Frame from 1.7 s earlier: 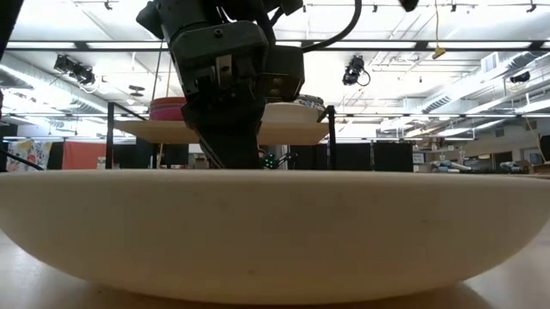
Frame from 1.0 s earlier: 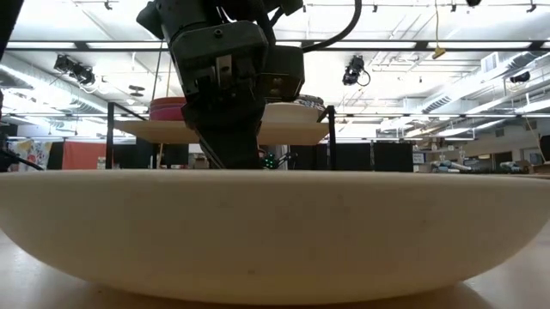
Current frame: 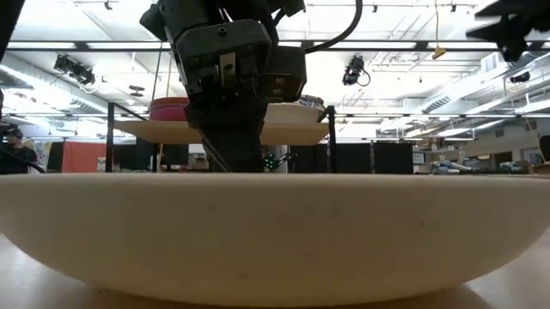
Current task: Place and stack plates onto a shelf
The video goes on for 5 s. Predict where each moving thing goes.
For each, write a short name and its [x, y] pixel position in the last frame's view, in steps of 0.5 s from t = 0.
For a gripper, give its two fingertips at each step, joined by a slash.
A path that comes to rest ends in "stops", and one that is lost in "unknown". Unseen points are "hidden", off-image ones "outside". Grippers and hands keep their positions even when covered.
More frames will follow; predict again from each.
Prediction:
cream plate: [268, 233] [268, 232] [267, 232] [267, 232] [267, 232] [267, 232] [256, 139] [242, 24] [229, 16] [212, 64] [203, 74]
robot's left gripper: [263, 199]/[263, 198] [264, 199]/[264, 198] [264, 199]/[264, 198] [264, 199]/[264, 198] [264, 199]/[264, 198] [264, 199]/[264, 198] [266, 180]/[267, 179] [247, 97]/[247, 96] [213, 59]/[213, 58] [185, 75]/[185, 75] [164, 84]/[165, 84]
robot's right gripper: [474, 17]/[466, 35] [452, 41]/[448, 56] [435, 60]/[432, 73] [429, 75]/[426, 87] [422, 78]/[419, 88] [432, 80]/[421, 91] [429, 86]/[420, 97] stops

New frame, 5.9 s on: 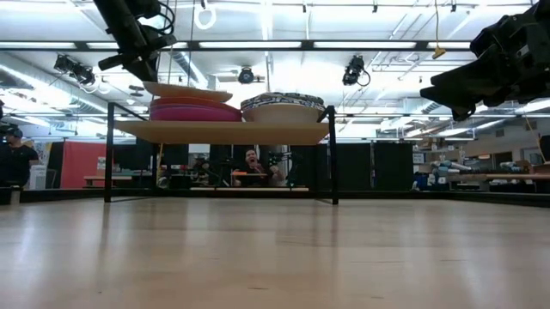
cream plate: [187, 93] [184, 98] [191, 100] stops
robot's left gripper: [155, 89]/[157, 88] [155, 89]/[157, 88] [154, 89]/[160, 87] [152, 90]/[162, 86] [182, 77]/[189, 72] [230, 23]/[231, 12] outside outside outside [152, 0]/outside [115, 0]/outside

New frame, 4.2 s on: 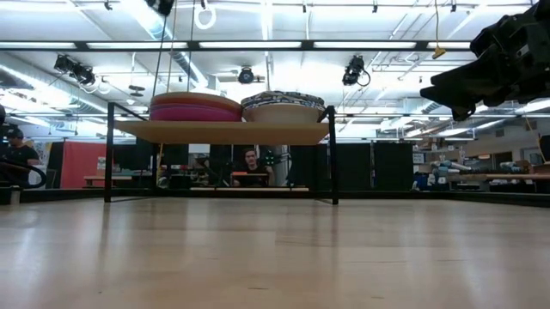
robot's left gripper: outside [133, 2]/outside [108, 7]/outside [119, 33]/[100, 22] [124, 42]/[107, 33] [115, 37]/[94, 27] [123, 51]/[106, 41] [129, 63]/[115, 55] [129, 67]/[128, 67] stops

